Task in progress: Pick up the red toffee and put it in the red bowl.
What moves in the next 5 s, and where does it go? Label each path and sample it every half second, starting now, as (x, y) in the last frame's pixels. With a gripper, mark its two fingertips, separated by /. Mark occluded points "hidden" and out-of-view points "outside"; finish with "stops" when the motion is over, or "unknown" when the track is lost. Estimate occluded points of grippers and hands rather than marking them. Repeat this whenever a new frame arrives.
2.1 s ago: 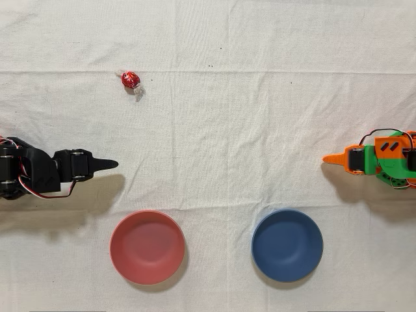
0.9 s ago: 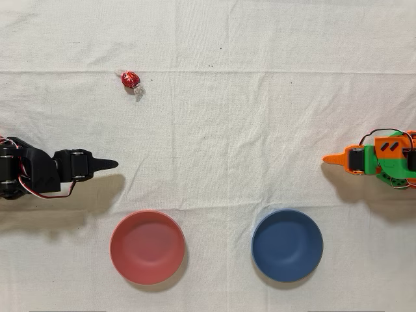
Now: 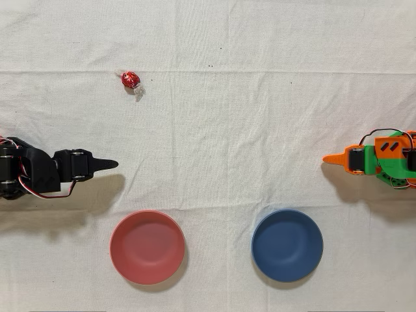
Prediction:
gripper: (115, 164)/(115, 164) (115, 164)/(115, 164) (113, 164)/(113, 164) (107, 148)/(107, 148) (110, 99)/(110, 99) (108, 79)/(108, 79) (111, 78)/(120, 58) (116, 79)/(127, 55) (128, 81)/(139, 58) (127, 97)/(140, 77) (125, 98)/(138, 79)

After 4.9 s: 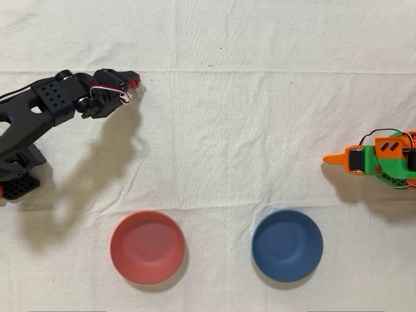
red wrapped toffee: (131, 81) (131, 81) (131, 81) (131, 80) (132, 80) (128, 81) (124, 96) (129, 139) (135, 186) (139, 232) (145, 250)
gripper: (125, 98)/(138, 79) (127, 93)/(139, 74) (127, 89)/(139, 69) (128, 86)/(138, 68) (129, 85)/(135, 74) (128, 85)/(134, 75) (121, 97)/(126, 86) (128, 139)/(135, 128) (135, 189)/(144, 181) (137, 235)/(148, 231) (144, 249)/(155, 245)

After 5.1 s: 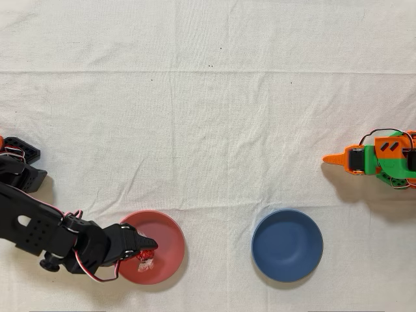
red wrapped toffee: (146, 253) (158, 245) (169, 237) stops
gripper: (144, 251)/(155, 247) (145, 262)/(164, 256) (144, 264)/(157, 260) (141, 231)/(141, 231) (120, 181)/(120, 181) (114, 163)/(114, 163) (119, 163)/(119, 163) (115, 165)/(116, 165) stops

